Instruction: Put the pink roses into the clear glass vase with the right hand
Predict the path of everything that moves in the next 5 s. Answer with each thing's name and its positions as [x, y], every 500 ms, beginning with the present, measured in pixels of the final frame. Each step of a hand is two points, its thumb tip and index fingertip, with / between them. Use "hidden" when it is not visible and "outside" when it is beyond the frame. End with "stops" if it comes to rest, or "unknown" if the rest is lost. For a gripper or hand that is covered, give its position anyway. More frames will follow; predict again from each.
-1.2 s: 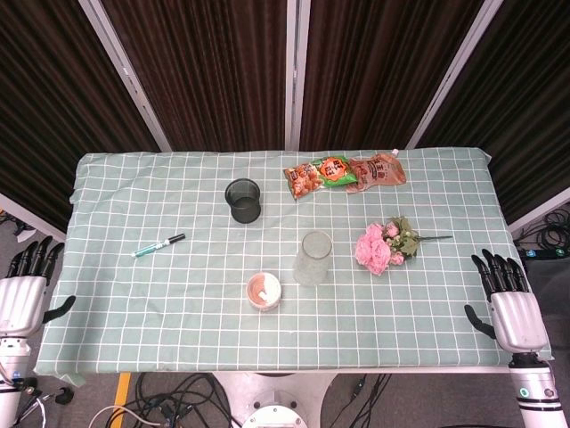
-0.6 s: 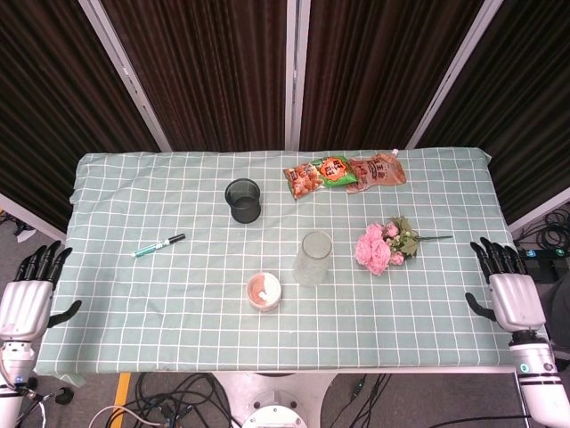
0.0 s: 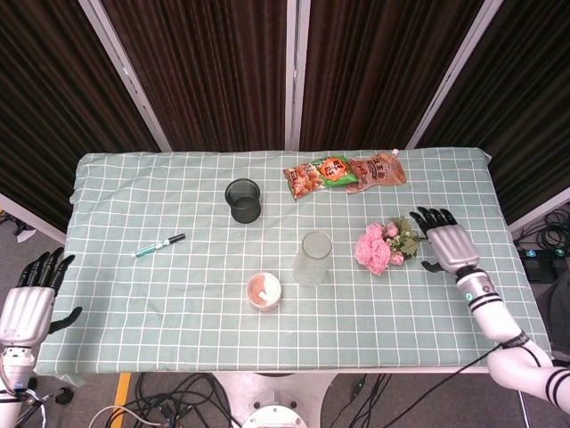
pink rose bouquet: [390, 244] [390, 244] [390, 244] [397, 246] [386, 212] [369, 197] [352, 195] [337, 208] [326, 224] [321, 236] [322, 246]
left robot hand: [80, 309]/[73, 256] [83, 310]/[78, 259] [78, 311]/[73, 259] [77, 313]/[71, 262] [79, 314]/[75, 263] [81, 313]/[76, 263] [79, 313]/[75, 263] [73, 312]/[68, 262] [67, 310]/[62, 261] stops
right robot hand: [423, 263]/[411, 213] [396, 263]/[380, 215] [390, 261]/[371, 215] [395, 259]/[384, 227] [393, 229]/[376, 187] [383, 216]/[360, 166] [370, 216]/[345, 164] [354, 230]/[329, 182] [342, 244]/[313, 196] [332, 259]/[302, 205] [354, 250]/[349, 170]

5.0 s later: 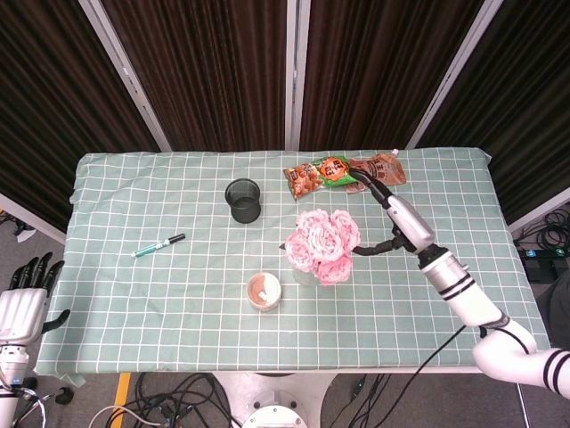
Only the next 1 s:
left robot hand: [69, 310]/[63, 261] [78, 307]/[74, 258] [83, 305]/[79, 255]
right robot hand: [354, 250]/[349, 170] [433, 281]/[440, 216] [478, 313]/[495, 257]

